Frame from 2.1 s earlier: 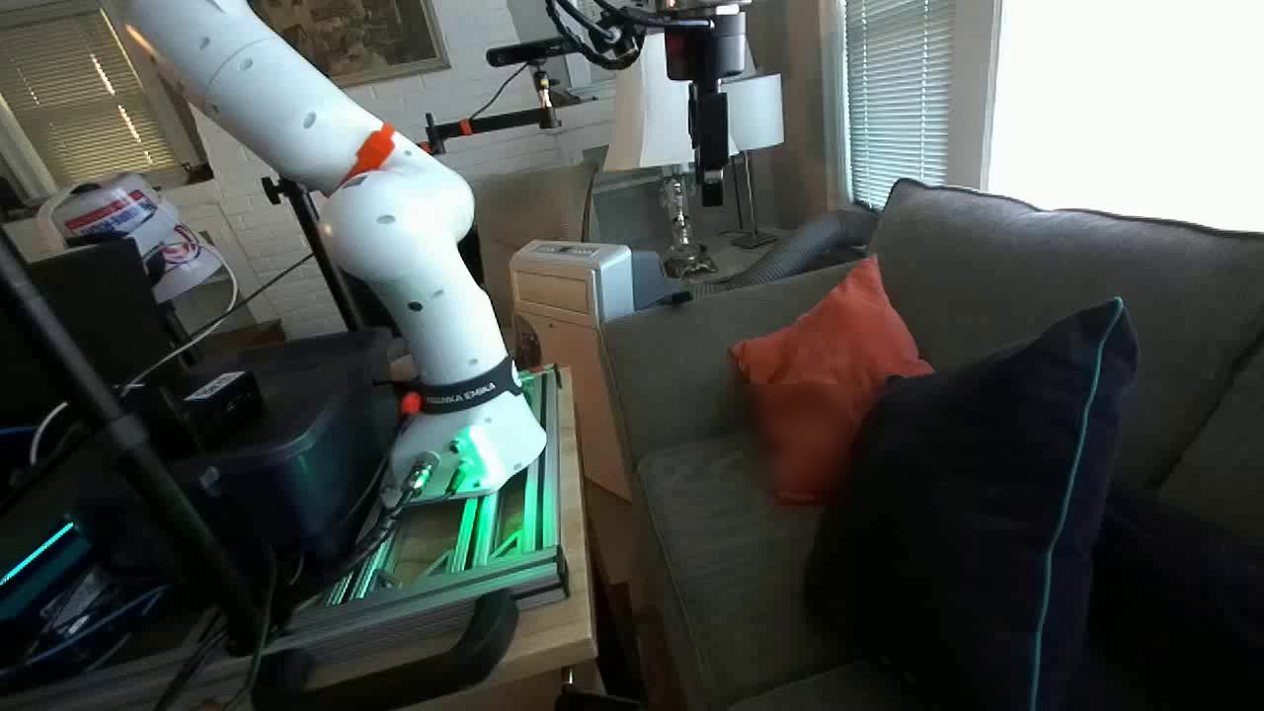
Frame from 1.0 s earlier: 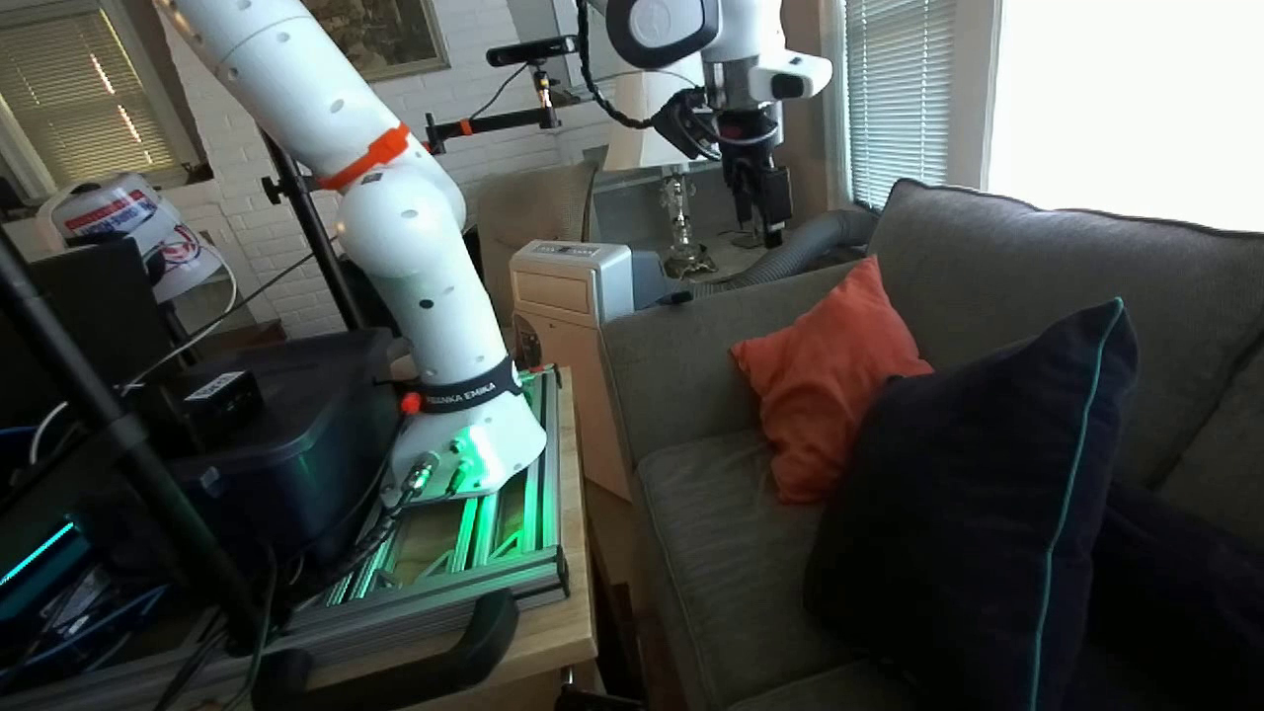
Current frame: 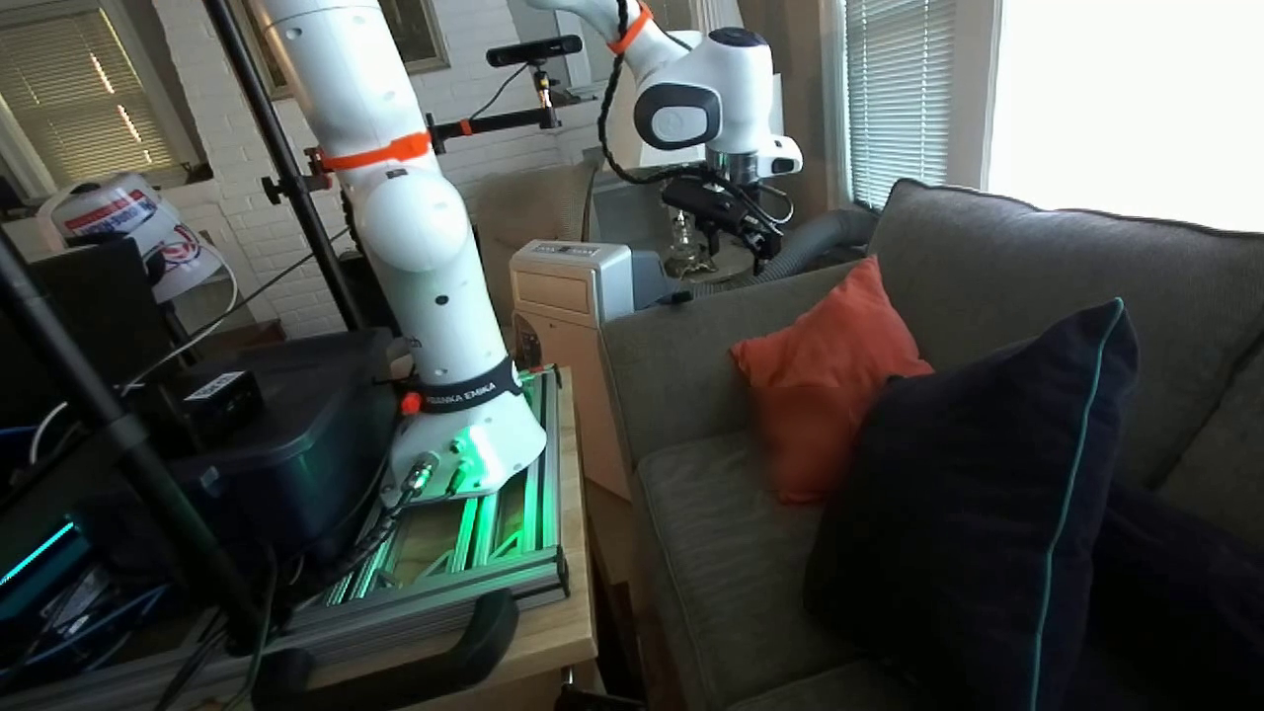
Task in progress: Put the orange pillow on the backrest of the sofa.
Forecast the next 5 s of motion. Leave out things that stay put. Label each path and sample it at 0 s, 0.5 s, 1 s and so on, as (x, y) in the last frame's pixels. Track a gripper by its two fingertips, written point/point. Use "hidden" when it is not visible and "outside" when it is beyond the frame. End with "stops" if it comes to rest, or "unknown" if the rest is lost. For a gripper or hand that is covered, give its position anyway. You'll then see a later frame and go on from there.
gripper: (756, 273)/(715, 255) (772, 278)/(733, 261) (793, 304)/(763, 288) (806, 315)/(779, 301) (804, 318)/(779, 303) (794, 330)/(774, 315) (784, 334)/(770, 319) (779, 339)/(766, 324) (795, 337)/(782, 322) (805, 332)/(793, 314) (804, 332)/(791, 314)

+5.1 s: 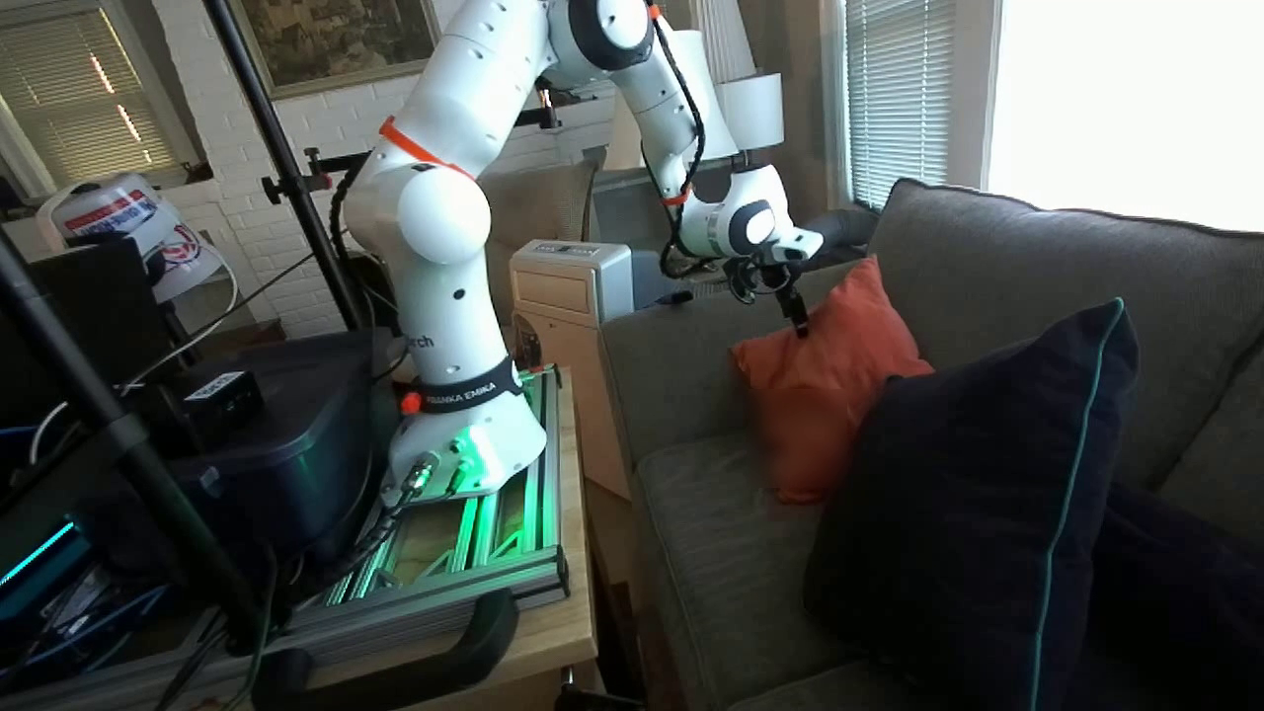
orange pillow: (833, 383) (833, 383) (833, 383) (833, 377) (828, 370) (825, 356) (835, 329) (853, 298) (894, 262) (959, 243) (1033, 237)
gripper: (803, 334)/(789, 316) (795, 345)/(788, 337) (795, 341)/(794, 340) (791, 316)/(791, 315) (793, 298)/(792, 297) (803, 272)/(802, 271) (816, 240)/(815, 239) (840, 208)/(839, 207) (871, 160)/(870, 159) (940, 114)/(939, 113) (1027, 89)/(1026, 88)

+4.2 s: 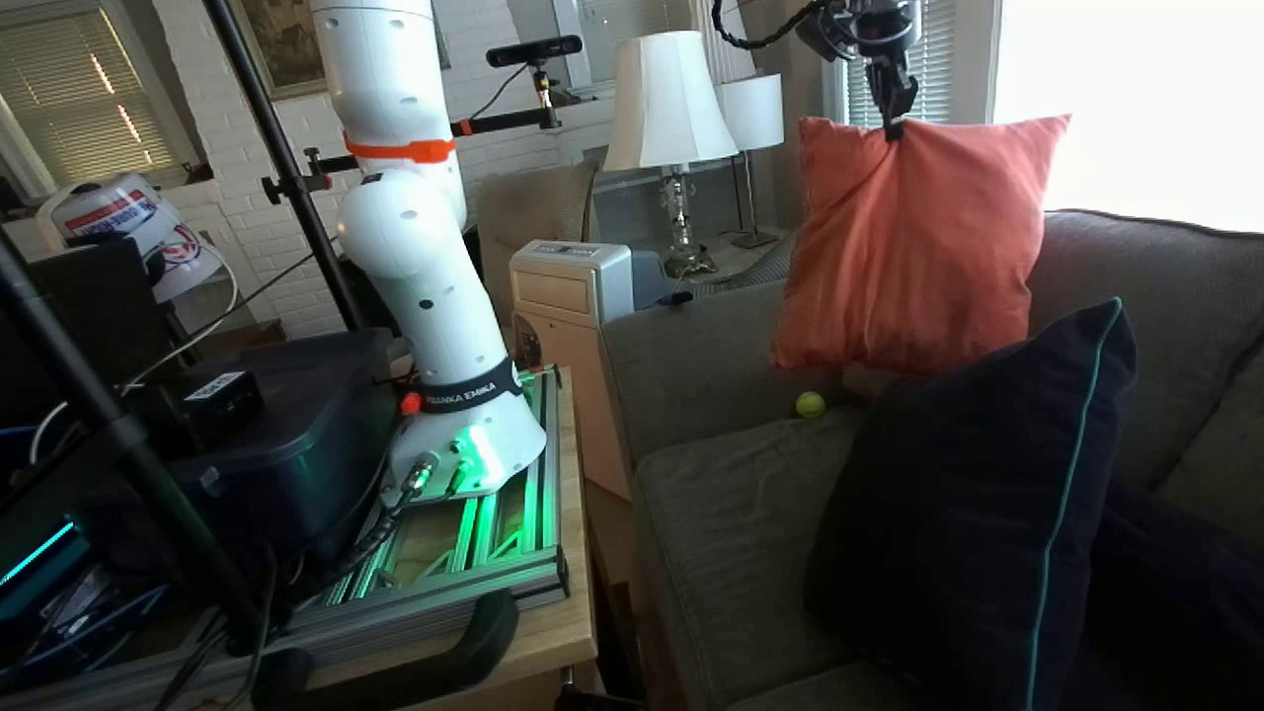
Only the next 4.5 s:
orange pillow: (914, 247) (988, 241) (1063, 235) (1127, 225) (1161, 217) (1179, 278) (1197, 340) stops
gripper: (894, 139)/(893, 138) (976, 99)/(975, 99) (1057, 85)/(1056, 85) (1130, 58)/(1129, 58) (1172, 32)/(1173, 32) (1170, 38)/(1173, 38) (1149, 30)/(1185, 26) (1090, 63)/(1126, 52) (1023, 99)/(1039, 77) (934, 168)/(945, 137)

